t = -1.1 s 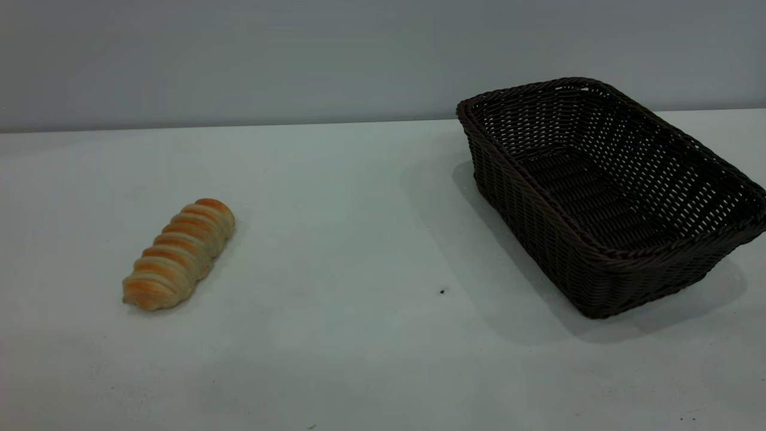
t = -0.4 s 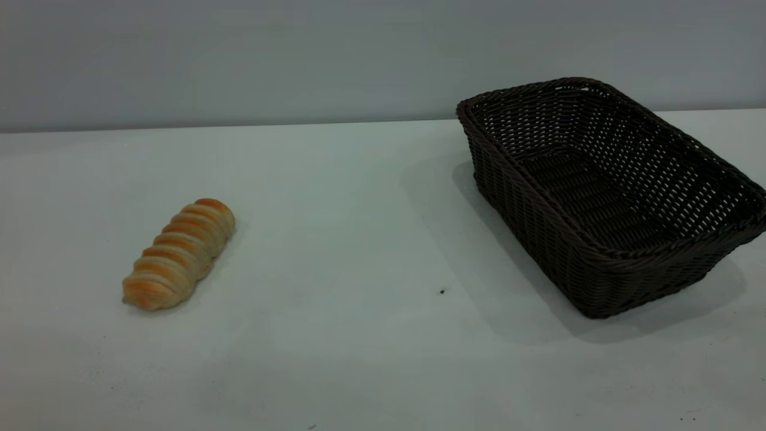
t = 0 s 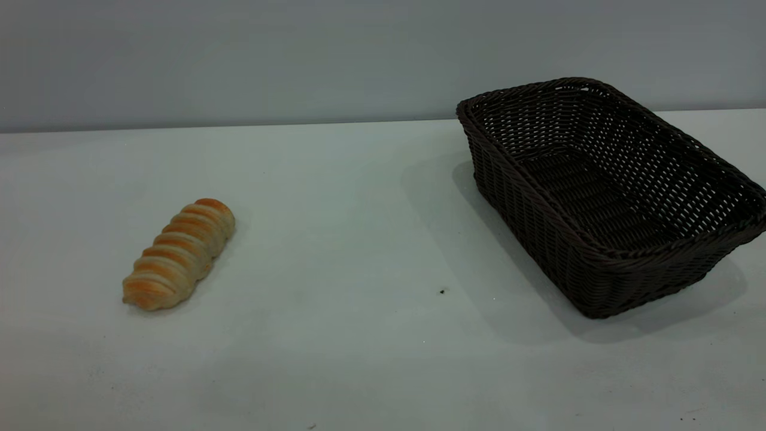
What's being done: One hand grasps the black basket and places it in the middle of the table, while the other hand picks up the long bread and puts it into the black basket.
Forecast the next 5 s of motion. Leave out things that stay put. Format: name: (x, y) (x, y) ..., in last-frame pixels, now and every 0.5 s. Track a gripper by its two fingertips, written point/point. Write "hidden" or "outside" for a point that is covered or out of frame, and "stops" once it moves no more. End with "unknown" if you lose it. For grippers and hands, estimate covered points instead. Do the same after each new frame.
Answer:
black wicker basket: (607, 195) (607, 195) (607, 195) (607, 195) (607, 195) (603, 194) (562, 188) (441, 181) (440, 201) (439, 220) (439, 224)
robot's left gripper: outside outside outside outside outside outside outside outside outside (41, 182)/(101, 184) (101, 227)/(152, 232)
robot's right gripper: outside outside outside (703, 203)/outside (650, 237)/(700, 290) (645, 257)/(676, 299) (642, 257)/(648, 265) (556, 207)/(563, 209) (531, 224)/(538, 225) (563, 189)/(598, 183) outside

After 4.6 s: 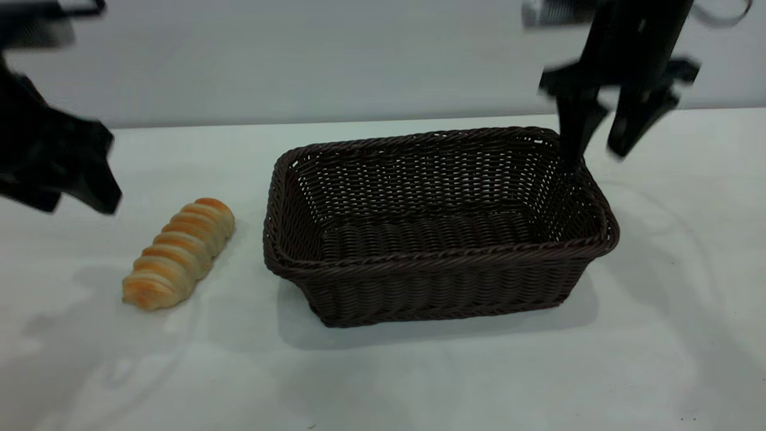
long ridged bread: (180, 254) (180, 254) (180, 254) (179, 195) (283, 153) (402, 211) (399, 239) stops
robot's left gripper: (56, 201)/(114, 204) (113, 226)/(162, 232) (158, 261)/(199, 266) (151, 233)/(158, 235) (271, 123)/(277, 126) (394, 232)/(400, 236) (362, 176)/(407, 203) outside outside outside outside
robot's right gripper: (566, 160)/(610, 153) outside outside outside outside outside outside outside outside outside outside

